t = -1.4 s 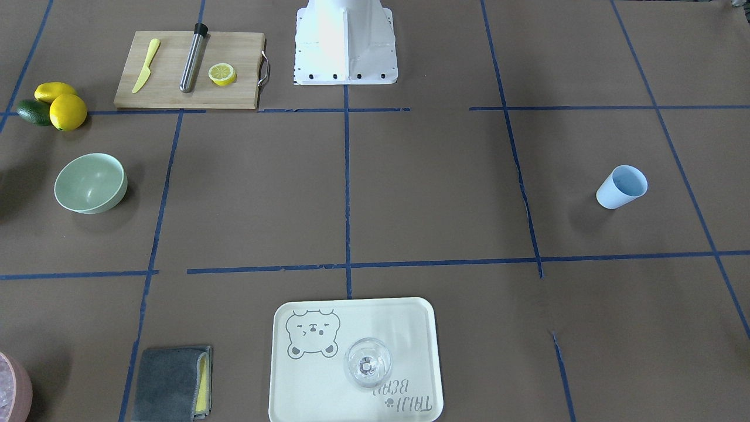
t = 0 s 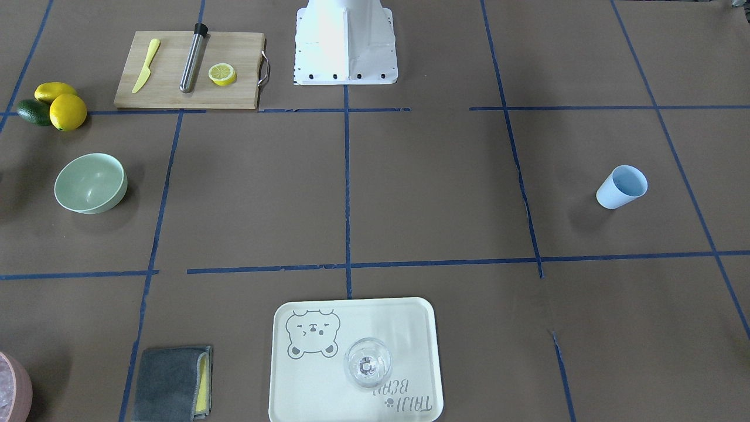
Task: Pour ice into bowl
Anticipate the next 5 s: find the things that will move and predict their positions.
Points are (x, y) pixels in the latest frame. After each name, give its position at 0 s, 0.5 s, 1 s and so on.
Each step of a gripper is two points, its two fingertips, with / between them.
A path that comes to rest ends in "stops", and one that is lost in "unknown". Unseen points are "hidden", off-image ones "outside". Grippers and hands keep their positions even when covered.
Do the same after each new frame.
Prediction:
pale green bowl: (90, 184) (90, 184) (90, 184) (94, 186) (99, 189) (174, 189) (286, 187) (367, 189) (430, 192) (436, 192) (436, 192)
robot's right gripper: outside (9, 156)/outside (54, 176)/(14, 200) (79, 203)/(43, 223) (73, 210)/(71, 211) (109, 207)/(108, 208) (249, 205)/(247, 206) (362, 197)/(360, 198) (408, 197)/(406, 198) (418, 202)/(391, 205) (313, 226)/(261, 240)

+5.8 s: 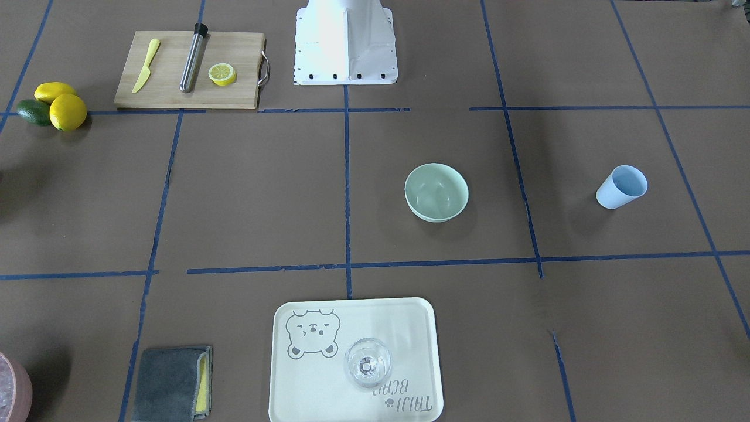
robot's left gripper: outside outside/(716, 155) (721, 178)/(671, 168) (669, 167)/(627, 165) (652, 163)/(615, 164) (648, 171)/(611, 173) (640, 180)/(603, 182) (632, 188)/(595, 191) (642, 192)/(605, 196) (635, 197)/(598, 201) (630, 202)/(603, 205)

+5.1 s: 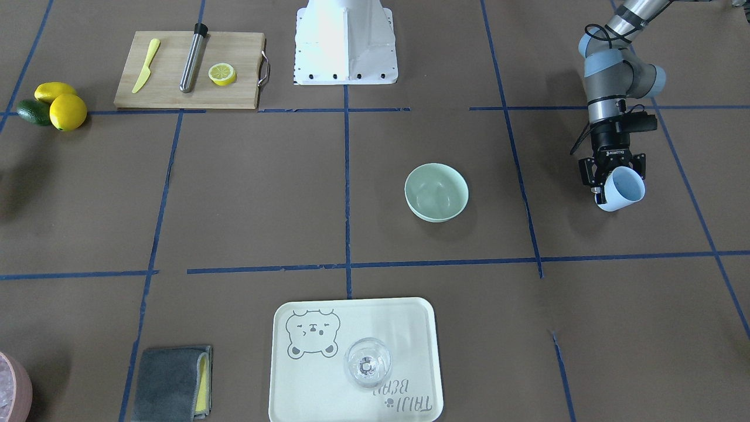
light blue cup: (620, 189) (602, 180) (578, 173) (543, 173) (525, 180) (507, 188) (491, 193) (483, 192) (480, 191) (477, 189) (472, 184)
robot's left gripper: (629, 203)/(603, 205) (618, 199)/(588, 200) (590, 192)/(555, 190) (564, 194)/(530, 192) (549, 197)/(520, 200) (527, 209)/(506, 212) (500, 211)/(489, 214) (489, 206)/(487, 211) (484, 204)/(490, 209) (478, 203)/(488, 209) (478, 203)/(488, 209)

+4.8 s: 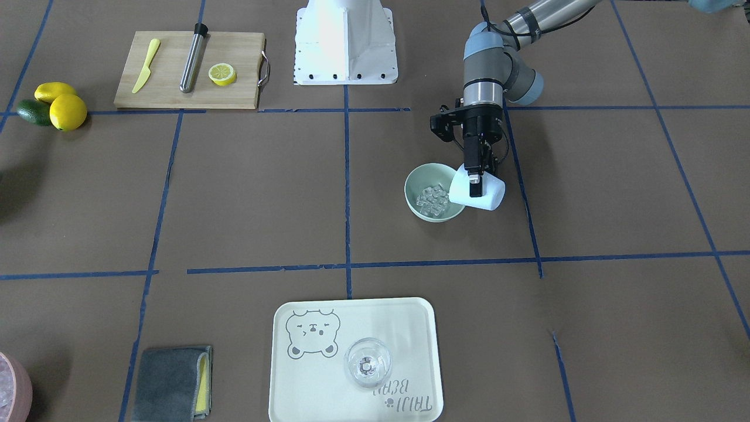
light blue cup: (476, 189) (468, 179) (460, 168) (454, 160) (473, 164) (531, 175) (589, 186) (628, 194) (631, 194) (623, 193) (618, 192)
robot's left gripper: (478, 203)/(487, 209) (477, 197)/(484, 204) (477, 178)/(466, 188) (468, 184)/(441, 181) (478, 191)/(446, 180) (559, 202)/(529, 196) (621, 207)/(592, 207) (645, 210)/(617, 213) (644, 209)/(617, 213) (633, 206)/(605, 209) (641, 198)/(603, 201)

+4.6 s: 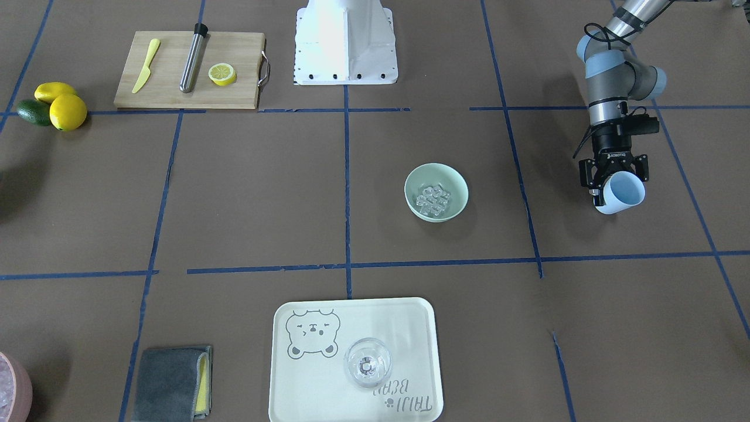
robot's left gripper: (633, 205)/(602, 208) (646, 192)/(608, 195) (655, 177)/(612, 175) (709, 181)/(656, 175) outside outside outside outside outside stops
robot's right gripper: outside outside outside outside outside outside (73, 167)/(25, 199) (246, 156)/(203, 186) (354, 154)/(309, 175) (418, 175)/(376, 186) (425, 188)/(386, 195)

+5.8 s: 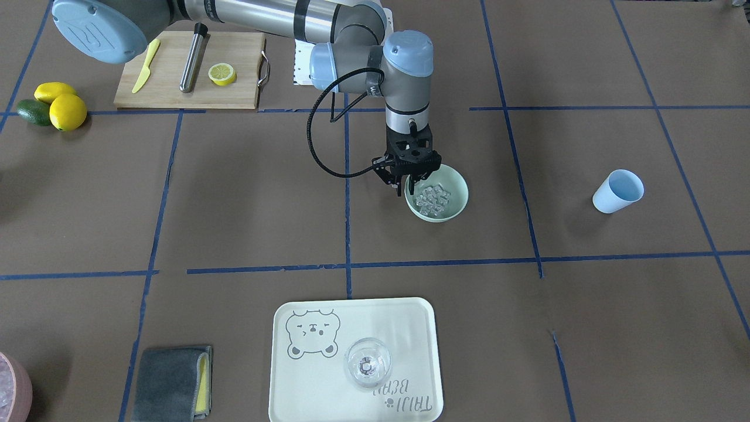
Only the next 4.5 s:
pale green bowl: (436, 192) (434, 190) (400, 188) (276, 186) (152, 185) (106, 185) (99, 186) (93, 187) stops
ice cubes: (432, 200) (431, 197) (399, 194) (281, 193) (163, 192) (119, 192) (112, 192) (106, 193) stops
robot's right gripper: (413, 191)/(399, 193) (411, 191)/(409, 192) (349, 208)/(347, 209) (203, 219)/(201, 219) (99, 208)/(97, 208) (70, 200)/(69, 201) (67, 204)/(65, 205) (39, 206)/(9, 219) outside outside

